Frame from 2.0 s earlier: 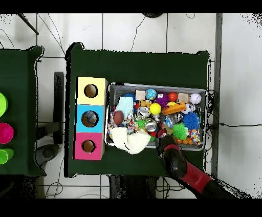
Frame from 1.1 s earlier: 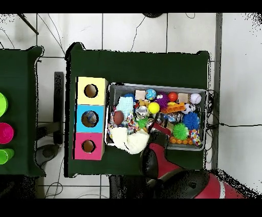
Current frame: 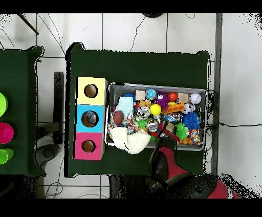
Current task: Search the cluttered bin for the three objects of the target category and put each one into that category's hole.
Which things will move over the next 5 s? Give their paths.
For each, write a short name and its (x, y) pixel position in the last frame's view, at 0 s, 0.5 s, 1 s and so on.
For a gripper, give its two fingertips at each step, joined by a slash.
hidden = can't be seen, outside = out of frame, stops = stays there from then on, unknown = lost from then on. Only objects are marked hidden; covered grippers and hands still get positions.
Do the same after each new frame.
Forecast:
gripper: (171, 121)/(178, 125) (166, 128)/(173, 132) (167, 128)/(173, 132) (172, 126)/(178, 129) (169, 122)/(174, 126) (163, 119)/(168, 122) (162, 118)/(167, 121) (165, 117)/(170, 121) (166, 117)/(171, 121) (168, 115)/(172, 119) (170, 111)/(174, 116)

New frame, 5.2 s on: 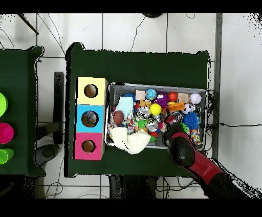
yellow ball: (156, 109) (155, 109) (151, 110) (150, 111) (151, 111) stops
gripper: (170, 111)/(174, 115) (165, 110)/(169, 114) (159, 111)/(163, 116) (158, 112)/(162, 117) (159, 113)/(163, 118) (162, 120)/(167, 126) (165, 129)/(171, 135) (173, 125)/(178, 131) (184, 122)/(189, 128) (185, 123)/(190, 129) (182, 126)/(188, 132)

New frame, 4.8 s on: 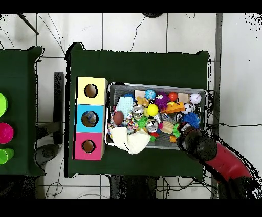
gripper: (185, 125)/(190, 131) (173, 129)/(179, 135) (147, 127)/(152, 133) (144, 127)/(148, 134) (158, 130)/(161, 137) (162, 127)/(165, 135) (169, 125)/(171, 133) (171, 127)/(173, 135) (175, 127)/(177, 135) stops

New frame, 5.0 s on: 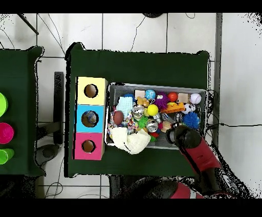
gripper: (176, 129)/(178, 136) (173, 128)/(174, 135) (174, 128)/(175, 135) (174, 126)/(176, 134) (175, 122)/(176, 129) (175, 120)/(177, 128) (174, 121)/(176, 128) (173, 122)/(175, 129) (175, 118)/(177, 125) (177, 114)/(179, 122) (178, 111)/(180, 119)

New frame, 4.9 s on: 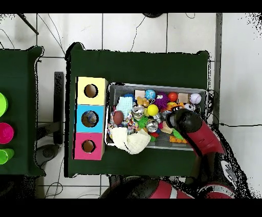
gripper: (178, 112)/(180, 119) (177, 111)/(179, 118) (174, 109)/(176, 117) (172, 111)/(174, 118) (171, 112)/(173, 119) (171, 112)/(173, 119) (172, 112)/(174, 119) (172, 111)/(174, 119) (173, 111)/(175, 118) (173, 111)/(175, 118) (175, 111)/(177, 118)

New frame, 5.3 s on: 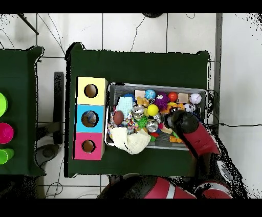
gripper: (176, 113)/(177, 120) (174, 116)/(175, 124) (170, 115)/(172, 123) (170, 119)/(171, 119) (170, 119)/(170, 119) (173, 118)/(173, 118) (181, 120)/(181, 120) (173, 120)/(173, 120) (153, 121)/(153, 121) (141, 119)/(141, 119) (129, 117)/(129, 117)

